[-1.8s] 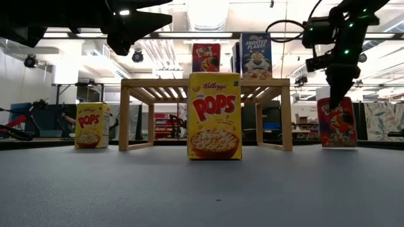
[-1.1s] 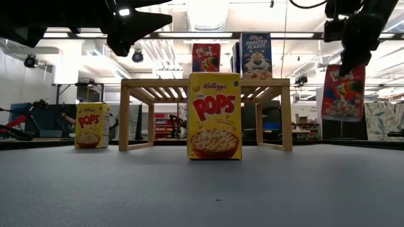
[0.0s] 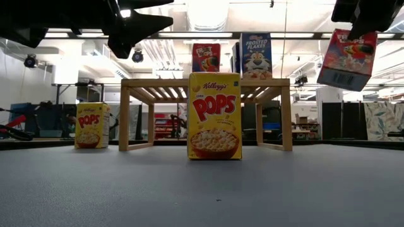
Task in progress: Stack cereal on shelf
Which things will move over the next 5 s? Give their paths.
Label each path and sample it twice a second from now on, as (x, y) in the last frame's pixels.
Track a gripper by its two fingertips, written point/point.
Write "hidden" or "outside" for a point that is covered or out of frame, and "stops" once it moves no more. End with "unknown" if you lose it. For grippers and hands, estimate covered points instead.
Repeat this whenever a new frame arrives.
red Froot Loops box: (348, 60) (348, 42) (351, 21) (340, 14) (315, 10) (294, 29) (288, 29) (280, 25) (272, 37) (265, 32) (263, 27)
robot's left gripper: (171, 20)/(171, 0) (171, 18)/outside (172, 22)/outside (172, 23)/(174, 0) (173, 24)/(174, 2) (173, 26)/(175, 3) (176, 25)/outside (181, 18)/outside (194, 18)/outside (210, 16)/outside (228, 12)/outside
robot's right gripper: (351, 38)/(346, 50) (351, 24)/(345, 37) (350, 14)/(344, 29) (338, 12)/(331, 25) (318, 6)/(309, 19) (303, 5)/(293, 17) outside/(293, 13) outside/(285, 7) (284, 12)/(275, 25) (280, 6)/(272, 19) (278, 2)/(271, 15)

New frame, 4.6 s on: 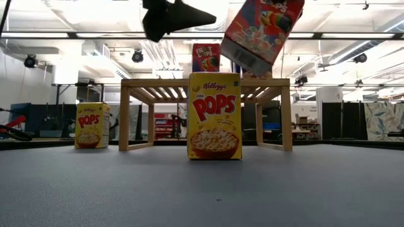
red Froot Loops box: (263, 30) (263, 26) (264, 25) (265, 24) (261, 18) (252, 14) (211, 8) (206, 24) (211, 46) (211, 55) (209, 56)
robot's left gripper: (214, 18)/outside (230, 17)/outside (239, 39)/(254, 12) (245, 30)/(252, 17) (243, 26)/(249, 11) (239, 23)/(244, 10) (198, 9)/outside (193, 31)/(194, 23) (207, 61)/(208, 55) (204, 67)/(205, 62) (202, 72)/(204, 66)
robot's right gripper: (277, 5)/(270, 18) (278, 2)/(270, 16) outside/(272, 14) outside/(272, 12) outside outside outside outside outside outside outside

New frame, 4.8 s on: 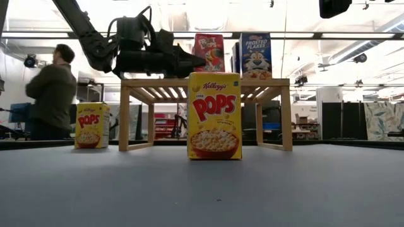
yellow Corn Pops box: (92, 125) (92, 125) (92, 125) (92, 125) (92, 125) (92, 125) (92, 125) (92, 125) (94, 122) (106, 101) (127, 65)
robot's left gripper: (203, 70)/(204, 65) (199, 74)/(201, 67) (188, 68)/(191, 60) (152, 60)/(154, 51) (103, 85)/(110, 84) (94, 80)/(103, 80) (94, 96)/(98, 98) (86, 105)/(88, 107) (85, 112)/(86, 113) (96, 90)/(99, 89) (113, 48)/(116, 45)

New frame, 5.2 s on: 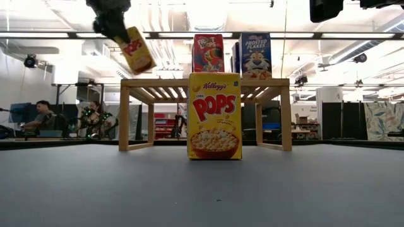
yellow Corn Pops box: (135, 51) (153, 57) (160, 66) (161, 71) (161, 72) (162, 72) (163, 71) stops
robot's left gripper: (124, 47)/(128, 43) (144, 54)/(147, 50) (150, 62)/(154, 59) (153, 66)/(157, 63) (153, 66)/(158, 63) (156, 65)/(158, 63) (159, 64)/(159, 62) (162, 62)/(160, 61) (163, 62)/(162, 60) (162, 59)/(160, 57) (150, 33)/(149, 29)
robot's right gripper: outside outside outside outside stops

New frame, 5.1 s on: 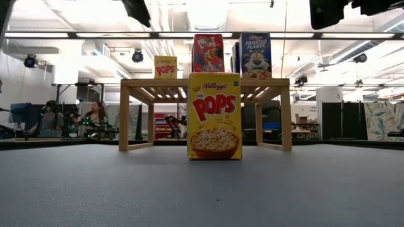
robot's left gripper: (148, 27)/(147, 20) (133, 0)/outside outside (162, 10)/outside (172, 30)/(170, 20) (174, 35)/(173, 24) (174, 44)/(174, 34) (174, 46)/(173, 36) (158, 53)/(156, 42) (151, 59)/(147, 48) (150, 59)/(147, 48)
robot's right gripper: outside outside outside (308, 21)/(286, 33) (281, 49)/(270, 58) (280, 57)/(270, 66) (263, 82)/(254, 88) (262, 76)/(252, 85) (257, 75)/(247, 85) (242, 87)/(235, 95) (240, 92)/(233, 98)

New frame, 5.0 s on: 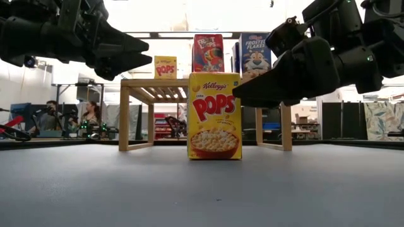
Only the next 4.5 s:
yellow Corn Pops box: (215, 116) (217, 115) (218, 113) (220, 112) (221, 74) (223, 48) (223, 39) (222, 33) stops
robot's left gripper: (150, 59)/(147, 48) (151, 59)/(147, 48) (151, 59)/(147, 48) (151, 59)/(147, 48) (151, 59)/(147, 45) (176, 57)/(171, 42) (195, 60)/(196, 41) (198, 61)/(200, 44) (200, 58)/(201, 45) (201, 58)/(201, 49)
robot's right gripper: (240, 92)/(233, 98) (239, 92)/(234, 97) (238, 89)/(234, 94) (238, 80)/(234, 85) (240, 47)/(237, 54) (245, 20)/(241, 28) (246, 18)/(242, 27) (246, 9)/(241, 18) stops

